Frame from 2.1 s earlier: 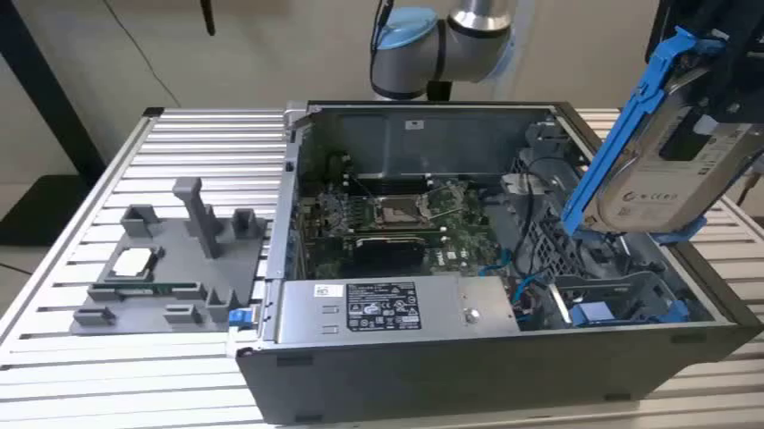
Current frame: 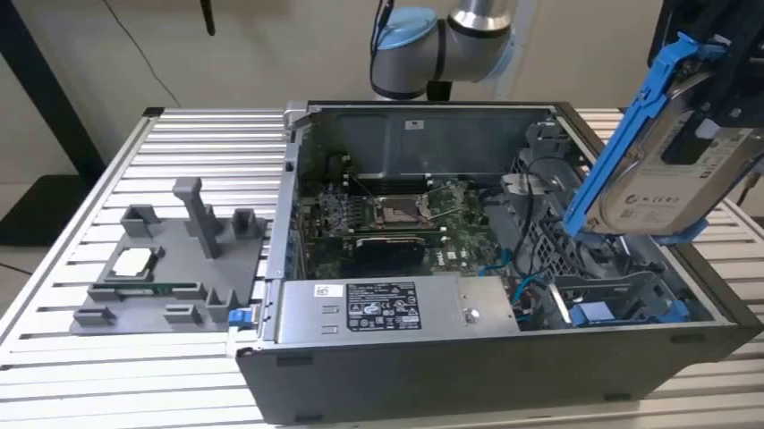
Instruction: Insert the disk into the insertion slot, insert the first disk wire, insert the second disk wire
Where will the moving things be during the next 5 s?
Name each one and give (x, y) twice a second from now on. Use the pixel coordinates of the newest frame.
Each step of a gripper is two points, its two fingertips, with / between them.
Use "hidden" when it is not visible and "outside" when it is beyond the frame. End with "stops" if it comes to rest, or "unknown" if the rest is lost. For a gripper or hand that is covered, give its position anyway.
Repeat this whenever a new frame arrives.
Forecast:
hard disk in blue caddy: (678, 149) (678, 151) (679, 154) (679, 154) (677, 156) (676, 159) (675, 162) (674, 165) (671, 169) (668, 173) (666, 177)
gripper: (656, 140)/(675, 157) (656, 142)/(675, 160) (656, 144)/(674, 162) (656, 145)/(674, 163) (655, 147)/(673, 165) (654, 149)/(672, 167) (652, 152)/(670, 170) (650, 155)/(668, 173) (648, 158)/(665, 176) (645, 162)/(662, 180) (643, 166)/(660, 184)

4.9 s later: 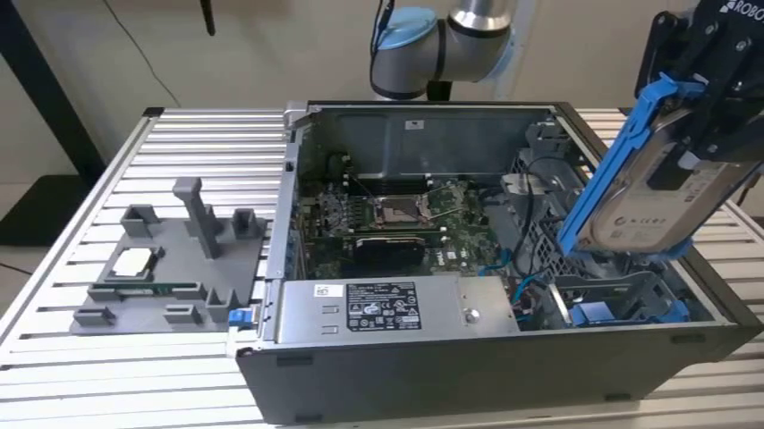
hard disk in blue caddy: (666, 176) (664, 180) (661, 184) (659, 187) (657, 192) (655, 198) (654, 204) (652, 210) (650, 217) (649, 224) (647, 230)
gripper: (644, 165)/(661, 184) (641, 169)/(658, 187) (639, 173)/(655, 191) (637, 176)/(653, 195) (635, 180)/(650, 198) (633, 184)/(649, 202) (634, 191)/(649, 209) (635, 197)/(651, 216) (636, 205)/(651, 223) (635, 211)/(649, 230) (634, 217)/(648, 236)

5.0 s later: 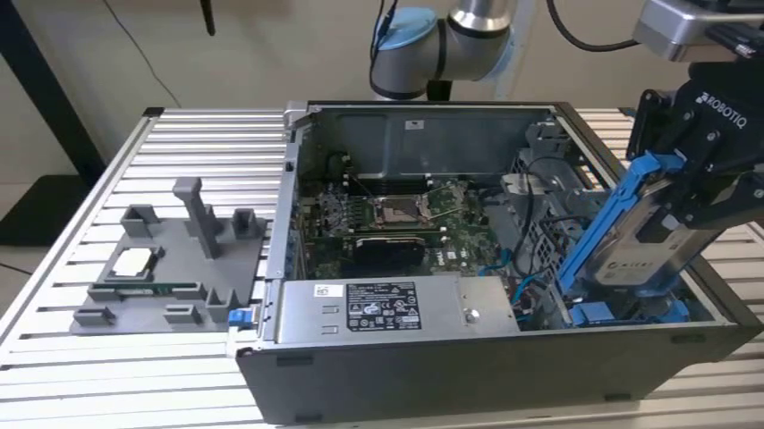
hard disk in blue caddy: (647, 230) (643, 238) (633, 254) (615, 280) (597, 307) (590, 318) stops
gripper: (634, 217)/(648, 236) (632, 226)/(647, 245) (628, 234)/(642, 253) (623, 240)/(637, 259) (621, 241)/(636, 263) (627, 227)/(647, 253) (624, 220)/(643, 246) (610, 213)/(628, 238) (607, 211)/(624, 235) stops

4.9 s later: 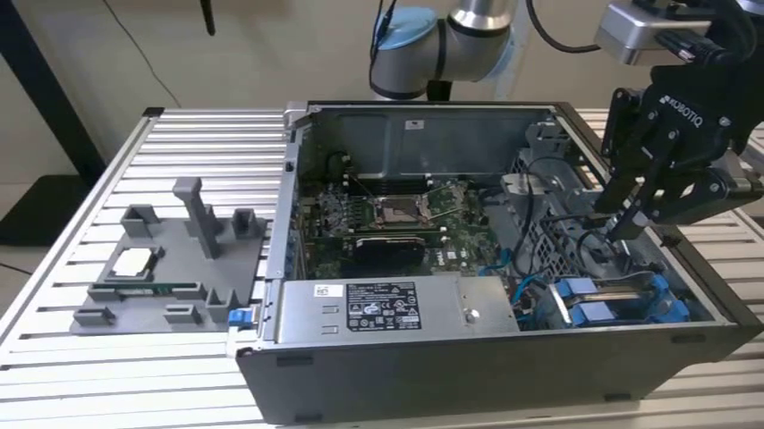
gripper: (606, 210)/(623, 234) (604, 209)/(621, 233) (601, 210)/(617, 234) (598, 210)/(613, 234) (594, 210)/(610, 234) (593, 211)/(608, 234) (593, 211)/(608, 235) (591, 211)/(606, 235) (589, 209)/(603, 233) (588, 211)/(602, 235) (590, 217)/(597, 229)

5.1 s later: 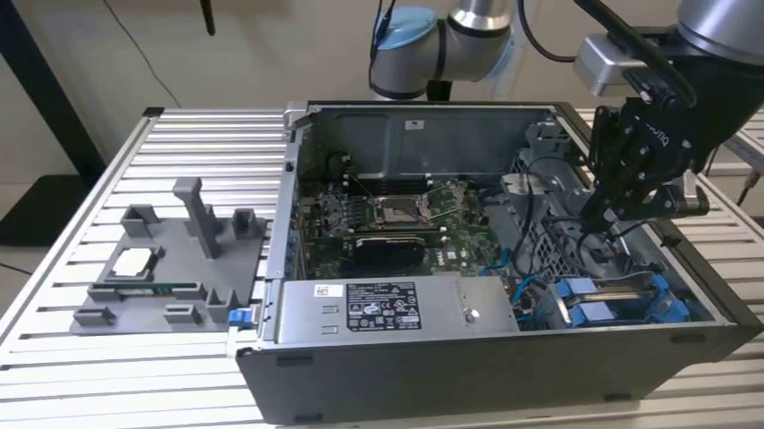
gripper: (590, 217)/(596, 228) (591, 219)/(595, 226) (591, 219)/(595, 227) (591, 221)/(595, 228) (594, 224)/(598, 232) (597, 229)/(601, 236) (599, 234)/(604, 241) (602, 238)/(607, 246) (603, 243)/(607, 251) stops

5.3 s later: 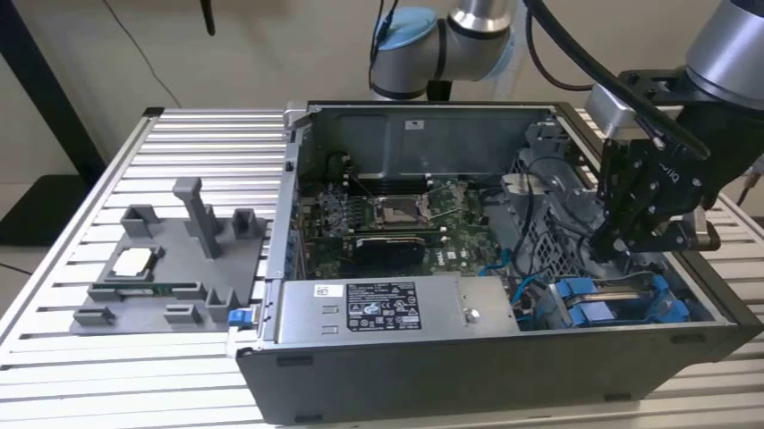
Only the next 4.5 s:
black disk cable: (580, 234) (579, 235) (578, 237) (579, 236) (583, 234) (588, 233) (596, 231) stops
gripper: (601, 247)/(605, 255) (599, 249)/(604, 257) (597, 253)/(602, 261) (602, 255)/(606, 263) (607, 258)/(611, 265) (614, 264)/(619, 272) (628, 266)/(633, 274) stops

